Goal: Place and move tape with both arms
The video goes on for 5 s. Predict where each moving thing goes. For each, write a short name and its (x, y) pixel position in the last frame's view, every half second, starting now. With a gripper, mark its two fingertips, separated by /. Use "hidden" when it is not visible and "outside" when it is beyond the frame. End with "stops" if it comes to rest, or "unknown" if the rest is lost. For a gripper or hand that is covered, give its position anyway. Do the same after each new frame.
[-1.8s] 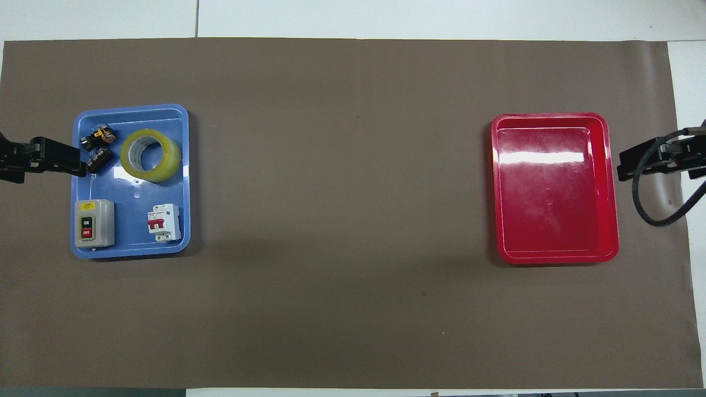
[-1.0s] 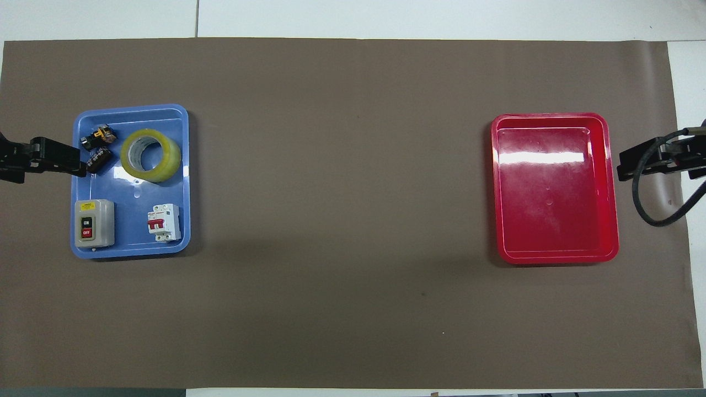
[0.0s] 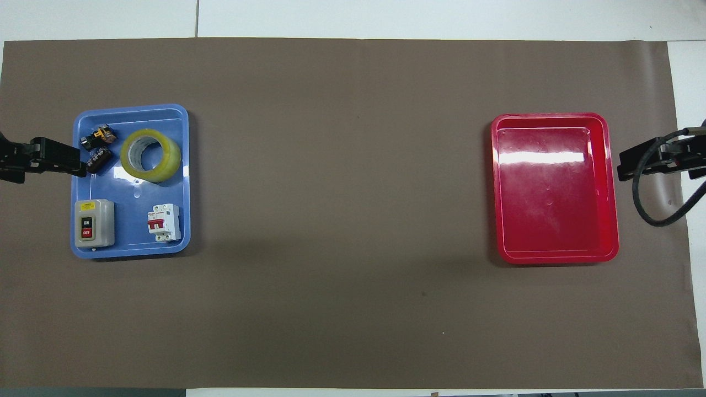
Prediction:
yellow tape roll: (151, 156) (151, 156) (151, 156) (151, 156) (151, 156) (151, 156) (153, 155) (169, 146) (219, 142) (298, 161) (339, 183)
robot's left gripper: (76, 168)/(17, 175) (76, 168)/(17, 175) (76, 157)/(17, 164) (101, 130)/(51, 138) (137, 127)/(95, 133) (144, 145)/(105, 150) (138, 155)/(125, 156) (126, 146)/(117, 148) (203, 142)/(194, 145) (282, 163)/(273, 166) (326, 186)/(318, 188)

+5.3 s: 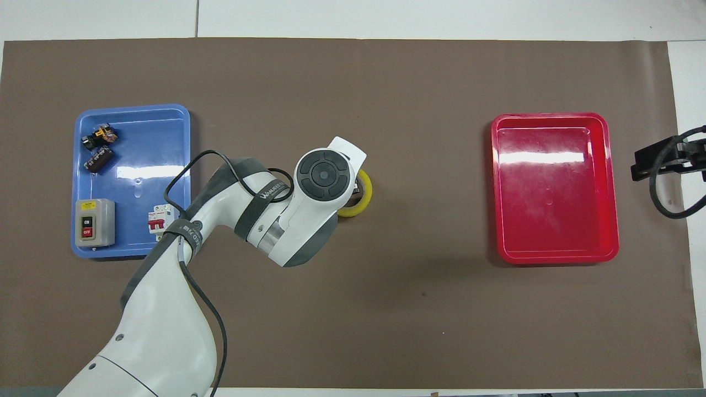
yellow tape roll: (346, 191) (347, 191) (347, 191) (347, 191) (347, 191) (347, 191) (348, 191) (350, 197) (364, 185) (480, 150) (547, 170)
robot's left gripper: (331, 191)/(321, 193) (344, 189)/(311, 196) (293, 164)/(249, 173) (213, 154)/(164, 160) (141, 154)/(87, 161) (90, 157)/(33, 163) (79, 166)/(21, 172) (71, 170)/(13, 175) stops
robot's right gripper: (705, 173)/(639, 172) (694, 165)/(628, 166) (688, 166)/(623, 167) (563, 172)/(505, 171) (425, 183)/(380, 181) (388, 183)/(347, 183) (386, 189)/(349, 193) (375, 192)/(363, 194) (388, 181)/(379, 182) (504, 145)/(494, 147) (571, 160)/(562, 164)

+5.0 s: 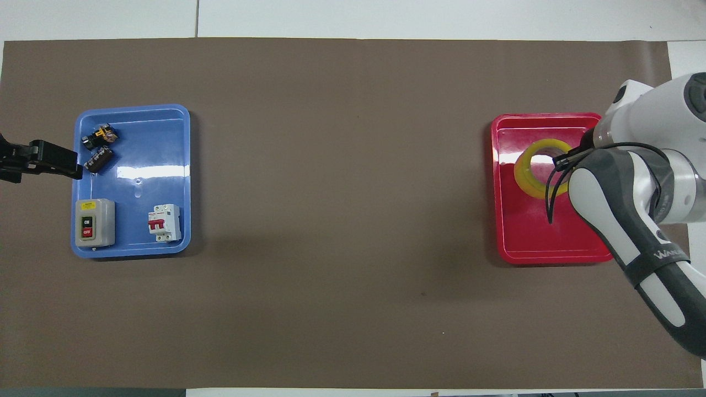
yellow tape roll: (546, 169) (559, 188) (556, 191) stops
robot's right gripper: (569, 159)/(559, 163) (581, 177)/(572, 180) (578, 180)/(569, 183) (581, 179)/(564, 185) (618, 147)/(575, 161) (622, 149)/(569, 154) (696, 170)/(630, 169) (696, 181)/(629, 180) (705, 177)/(634, 179) outside/(636, 172) (705, 172)/(635, 173)

